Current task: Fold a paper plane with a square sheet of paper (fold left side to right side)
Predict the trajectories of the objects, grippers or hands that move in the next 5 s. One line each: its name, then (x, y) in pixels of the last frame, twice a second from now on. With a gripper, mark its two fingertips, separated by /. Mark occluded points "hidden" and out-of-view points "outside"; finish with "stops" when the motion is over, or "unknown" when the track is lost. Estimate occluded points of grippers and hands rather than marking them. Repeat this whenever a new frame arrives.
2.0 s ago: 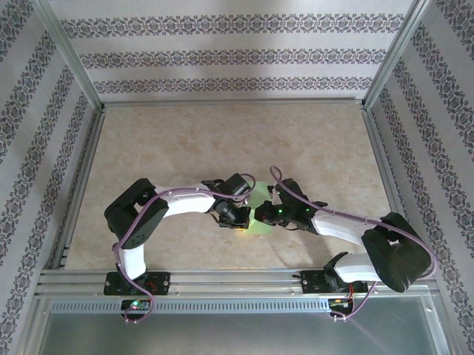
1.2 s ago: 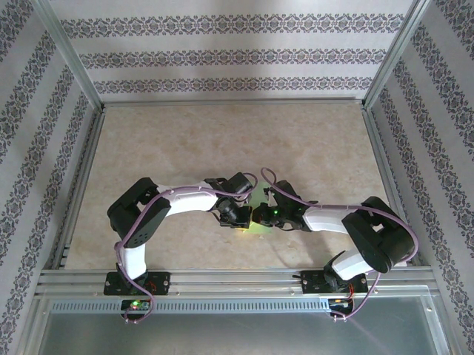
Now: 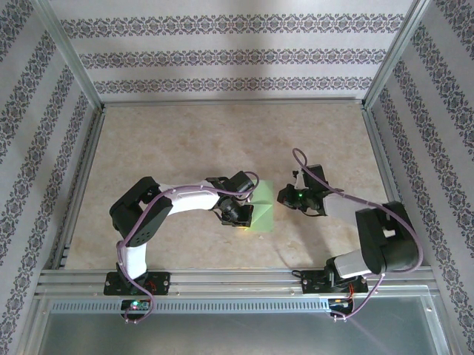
robot's left gripper: (247, 227)/(247, 227) (247, 227)/(247, 227) (248, 227)/(248, 227) (256, 222)/(256, 222) (258, 222)/(258, 222) (257, 222)/(257, 221) (255, 222)/(255, 222) (250, 224)/(250, 224) (246, 227)/(246, 227) (241, 231)/(241, 231) (237, 212)/(242, 211)
robot's right gripper: (277, 199)/(278, 199) (260, 206)/(260, 206) (259, 212)/(259, 212) (259, 212)/(259, 212) (259, 212)/(259, 212) (259, 212)/(259, 212) (259, 212)/(259, 212) (258, 212)/(258, 212) (258, 212)/(258, 212) (258, 212)/(258, 212) (258, 190)/(267, 193)

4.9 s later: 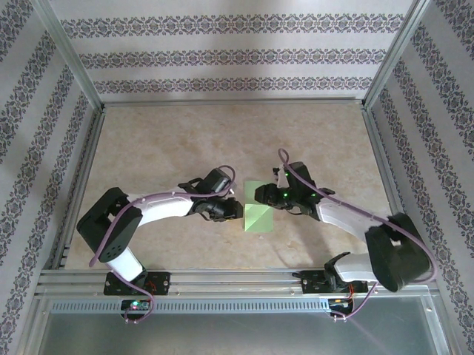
light green paper sheet: (258, 206) (258, 206) (258, 206) (256, 206) (255, 203) (254, 198) (257, 180) (256, 153) (255, 139) (253, 145) (244, 159)
robot's left gripper: (237, 217)/(242, 217) (242, 205)/(248, 204) (248, 205)/(248, 205) (245, 203)/(245, 202) (242, 199)/(242, 199) (236, 197)/(240, 196) (209, 178)/(225, 173) (233, 155)/(241, 151) (245, 154)/(247, 152) (247, 153)/(247, 153) (241, 164)/(242, 164)
robot's right gripper: (255, 197)/(262, 199) (267, 191)/(284, 200) (269, 197)/(283, 205) (258, 204)/(267, 209) (254, 199)/(261, 203) (254, 199)/(254, 199) (266, 170)/(266, 170) (263, 145)/(263, 145) (257, 145)/(257, 145) (259, 148)/(261, 148) (286, 163)/(300, 166)

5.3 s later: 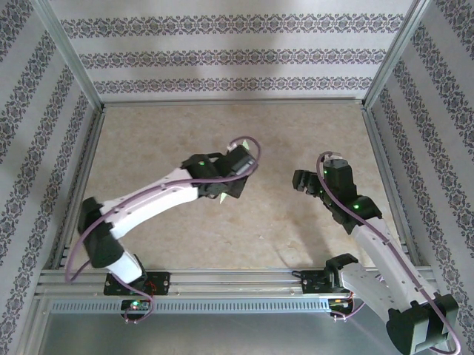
light green paper sheet: (235, 172) (226, 197) (234, 213) stops
robot's left gripper: (232, 180)/(232, 180) (221, 202)/(221, 202) (238, 217)/(242, 219) (243, 210)/(260, 212) (216, 198)/(227, 194) (211, 200)/(220, 195) (213, 206)/(221, 201) (217, 217)/(224, 213) stops
robot's right gripper: (299, 174)/(323, 178) (317, 178)/(344, 183) (318, 178)/(345, 184) (302, 182)/(323, 187) (268, 202)/(269, 202) (250, 213)/(250, 213) stops

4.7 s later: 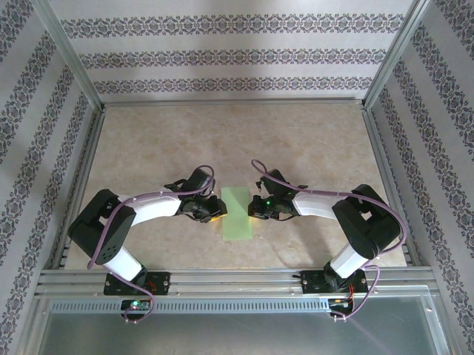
robot's left gripper: (220, 217)/(225, 214) (221, 218)/(225, 216) (222, 218)/(225, 216) (225, 217)/(229, 216) (226, 213)/(232, 210) (224, 211)/(232, 207) (228, 210)/(228, 210) (227, 210)/(228, 210) (228, 209)/(229, 209) (229, 210)/(229, 210) (220, 208)/(226, 204)
robot's right gripper: (249, 214)/(250, 214) (249, 214)/(250, 214) (249, 214)/(250, 214) (249, 214)/(250, 214) (249, 214)/(250, 214) (249, 214)/(250, 214) (250, 212)/(252, 213) (237, 220)/(253, 209) (235, 243)/(246, 225) (231, 228)/(232, 226) (234, 231)/(234, 231)

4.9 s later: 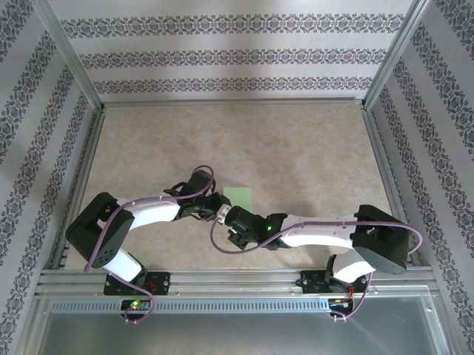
robot's left gripper: (226, 212)/(231, 209) (226, 198)/(226, 197) (235, 204)/(235, 204) stops
robot's right gripper: (232, 229)/(233, 228) (232, 235)/(232, 234) (231, 234)/(232, 233) (237, 226)/(238, 226) (244, 224)/(245, 224) stops

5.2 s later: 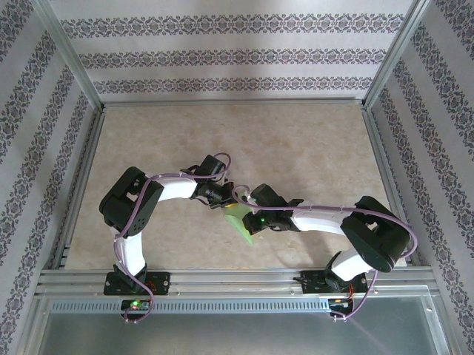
robot's left gripper: (237, 204)/(237, 204) (237, 204)/(237, 204) (235, 202)/(238, 201) (218, 192)/(218, 192) (230, 214)/(230, 214) (235, 219)/(235, 219) stops
robot's right gripper: (245, 223)/(246, 223) (245, 223)/(246, 223) (242, 223)/(243, 223) (242, 223)/(243, 223) (242, 223)/(243, 223) (242, 223)/(243, 223) (243, 223)/(243, 223) (243, 223)/(243, 223) (246, 217)/(251, 216) (247, 221)/(248, 221) (241, 234)/(242, 234)

